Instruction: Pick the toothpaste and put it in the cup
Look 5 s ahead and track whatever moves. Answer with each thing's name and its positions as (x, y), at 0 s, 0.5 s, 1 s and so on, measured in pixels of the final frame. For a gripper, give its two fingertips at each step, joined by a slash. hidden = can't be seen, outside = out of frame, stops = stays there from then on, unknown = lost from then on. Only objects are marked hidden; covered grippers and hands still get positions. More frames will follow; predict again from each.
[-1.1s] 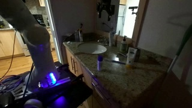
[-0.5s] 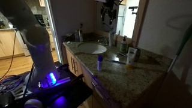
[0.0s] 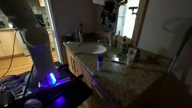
small toothpaste tube: (122, 55) (122, 55) (122, 55) (122, 55) (122, 55) (122, 55) (123, 55) (123, 55) (122, 51) (123, 45) (123, 39)
gripper: (110, 27)/(104, 24) (112, 44)/(109, 40) (113, 45)/(111, 40) (118, 50)/(117, 45) (118, 51)/(117, 46) (118, 55)/(117, 50) (120, 56)/(120, 52) (121, 55)/(121, 54) (120, 53)/(120, 53) (118, 41)/(118, 40) (120, 36)/(120, 36)

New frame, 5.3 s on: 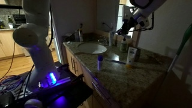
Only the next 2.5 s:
small toothpaste tube: (123, 36) (126, 38) (131, 40) (132, 42) (133, 45) (134, 49)
gripper: (119, 35)/(119, 35) (121, 37)/(121, 36) (127, 37)/(127, 37) (128, 40)/(128, 40) (129, 42)/(129, 41) (129, 45)/(131, 44)

